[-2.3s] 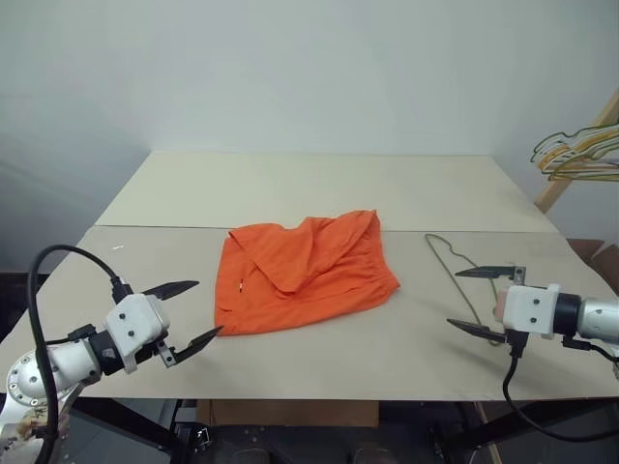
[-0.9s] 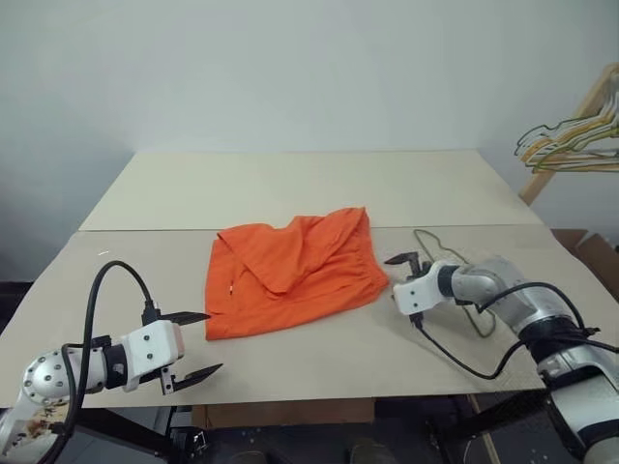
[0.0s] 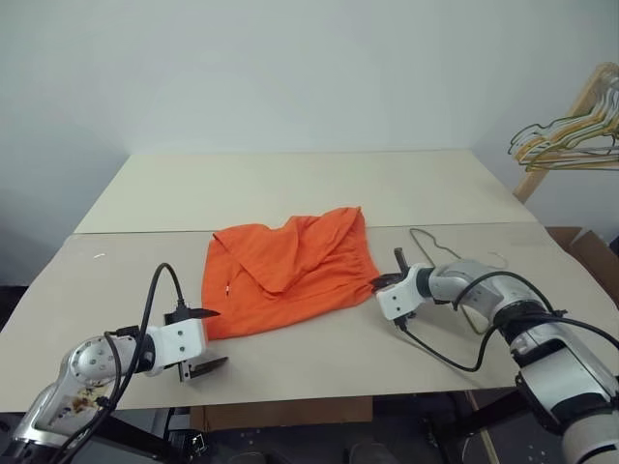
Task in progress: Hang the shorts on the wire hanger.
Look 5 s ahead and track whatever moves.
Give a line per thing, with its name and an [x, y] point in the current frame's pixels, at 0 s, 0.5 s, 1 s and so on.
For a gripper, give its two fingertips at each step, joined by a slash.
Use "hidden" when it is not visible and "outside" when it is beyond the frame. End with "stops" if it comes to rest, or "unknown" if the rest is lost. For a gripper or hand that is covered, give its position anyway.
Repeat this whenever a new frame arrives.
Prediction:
orange shorts: [289, 275] [289, 273] [288, 275] [288, 302] [292, 103] [280, 259] [289, 291] [294, 301] [296, 303] [292, 303] [289, 304]
green wire hanger: [456, 274] [453, 273] [448, 272] [458, 274] [458, 268] [446, 265] [448, 266] [451, 267] [452, 267] [447, 266] [443, 267]
left gripper: [221, 313]/[228, 358] [224, 314]/[228, 338] [221, 321]/[221, 325] [217, 322]/[217, 327] [162, 44]/[166, 49] [198, 330]/[199, 334] [207, 386]/[206, 395] [223, 343]/[228, 379] [246, 292]/[258, 349] [261, 290]/[274, 350] [264, 294]/[276, 352]
right gripper: [369, 281]/[372, 288] [369, 284]/[371, 290] [368, 292]/[370, 297] [379, 304]/[380, 309] [429, 40]/[426, 46] [367, 257]/[368, 262] [389, 306]/[391, 311] [423, 276]/[414, 297] [451, 250]/[429, 273] [453, 264]/[430, 273] [444, 274]/[433, 279]

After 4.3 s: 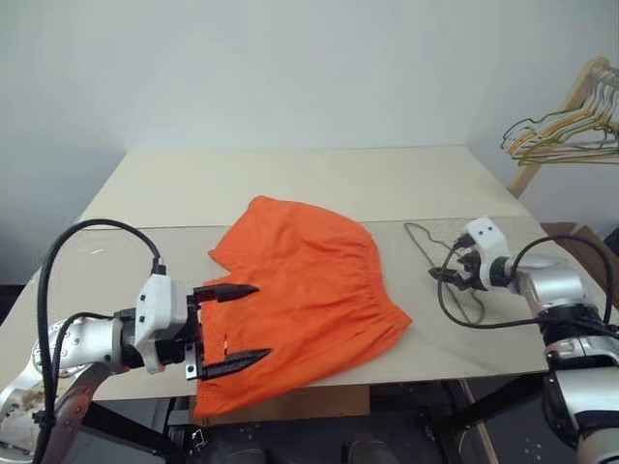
green wire hanger: [449, 266] [444, 266] [441, 265] [416, 219] [359, 158] [329, 156] [316, 160] [293, 158] [246, 147] [248, 146] [252, 149]
left gripper: [259, 289]/[273, 349] [262, 292]/[275, 351] [265, 289]/[279, 345] [266, 236]/[289, 268] [272, 179]/[301, 180] [277, 165]/[300, 163] [280, 156]/[290, 156] [259, 146]/[264, 147] [197, 128]/[202, 129] stops
right gripper: [457, 260]/[428, 271] [447, 270]/[432, 277] [440, 275]/[435, 279] [414, 243]/[410, 247] [362, 207]/[359, 211] [339, 215]/[336, 219] [332, 221]/[329, 225] [339, 233]/[337, 242] [363, 256]/[366, 276] [340, 259]/[348, 276] [320, 264]/[325, 276]

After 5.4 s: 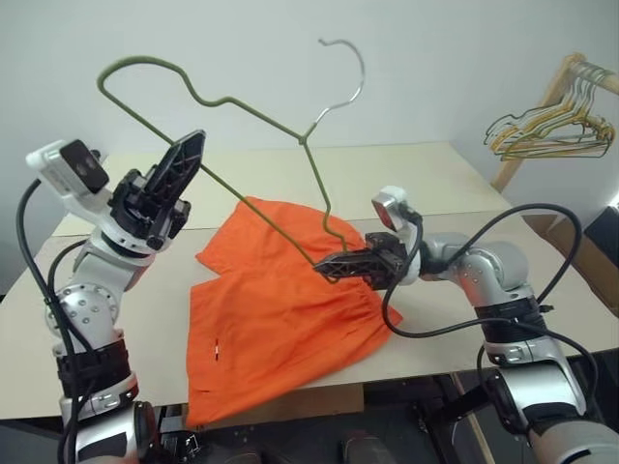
orange shorts: [283, 305] [281, 306] [287, 304] [285, 305] [284, 305] [280, 305] [282, 304] [284, 300] [286, 296] [281, 295] [268, 297]
green wire hanger: [255, 154] [276, 147] [404, 271] [424, 289] [431, 295] [402, 280] [387, 271] [374, 257] [362, 242] [343, 234] [322, 236]
left gripper: [200, 130]/[205, 132] [257, 223]/[270, 243] [261, 279]/[276, 320] [267, 285]/[278, 330] [268, 291]/[278, 336] [271, 303]/[280, 347] [270, 305]/[280, 352] [270, 301]/[281, 347] [271, 297]/[283, 342] [268, 263]/[278, 307] [255, 204]/[256, 249]
right gripper: [314, 265]/[313, 269] [316, 252]/[316, 256] [434, 326]/[433, 330] [459, 344]/[458, 347] [469, 351]/[468, 354] [439, 333]/[438, 335] [424, 312]/[423, 315] [410, 303]/[409, 306] [396, 294]/[395, 297] [385, 285]/[384, 288] [374, 278]/[374, 281]

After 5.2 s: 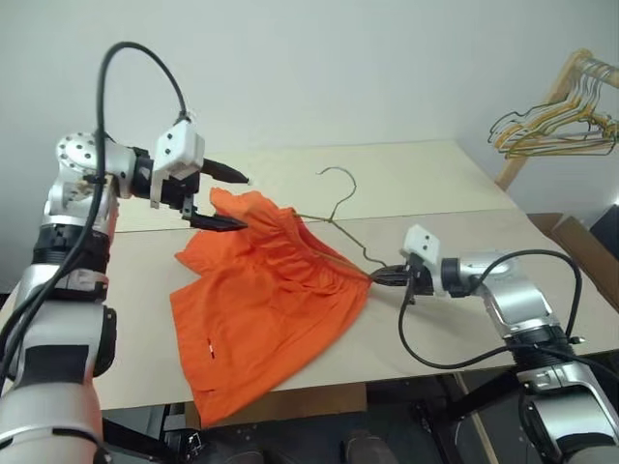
orange shorts: [263, 298] [259, 306] [255, 312] [253, 307] [249, 300] [252, 299] [257, 299] [279, 300] [292, 297] [300, 281] [300, 277]
green wire hanger: [313, 237] [302, 242] [296, 244] [291, 229] [286, 211] [281, 210] [276, 213] [275, 227] [277, 234] [287, 223] [293, 221]
left gripper: [250, 181]/[248, 225] [263, 214]/[259, 243] [260, 233]/[261, 241] [252, 226]/[254, 229] [244, 212]/[245, 215] [240, 211]/[241, 214] [235, 214]/[236, 217] [231, 222]/[232, 226] [229, 226]/[229, 230] [240, 222]/[240, 226] [246, 222]/[246, 226]
right gripper: [370, 275]/[370, 278] [363, 272]/[363, 276] [360, 271]/[360, 275] [368, 274]/[362, 282] [378, 279]/[364, 291] [364, 282]/[353, 291] [361, 275]/[357, 280] [379, 259]/[378, 263] [388, 241]/[388, 245] [378, 209]/[377, 214] [367, 212]/[366, 219]

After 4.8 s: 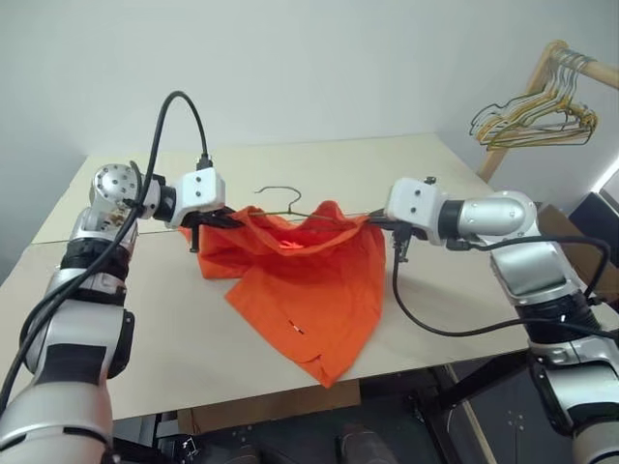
orange shorts: [297, 278] [305, 275] [309, 276] [312, 281] [317, 288] [331, 289] [379, 274] [463, 257] [522, 238] [543, 235] [545, 242]
green wire hanger: [289, 222] [298, 219] [300, 217] [303, 223] [310, 227] [331, 226] [409, 194] [541, 185] [602, 186] hidden hidden
left gripper: [243, 222]/[243, 226] [251, 221]/[251, 226] [255, 220]/[255, 224] [259, 227]/[259, 231] [264, 225]/[267, 233] [240, 209]/[243, 243] [250, 149]/[266, 190] [285, 145]/[304, 188] [295, 148]/[321, 184] [295, 155]/[322, 191] [292, 160]/[319, 196]
right gripper: [368, 216]/[367, 221] [367, 208]/[365, 215] [385, 213]/[375, 234] [375, 211]/[363, 232] [368, 228]/[362, 239] [384, 233]/[381, 239] [450, 220]/[448, 224] [547, 217]/[546, 222] [578, 193]/[576, 197] [583, 171]/[580, 174] outside

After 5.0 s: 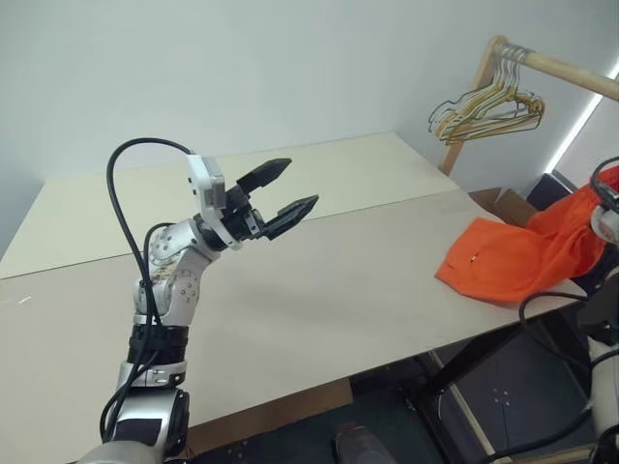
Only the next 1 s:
left gripper: [292, 160]/[319, 196] [289, 163]/[316, 200] [274, 179]/[301, 214]

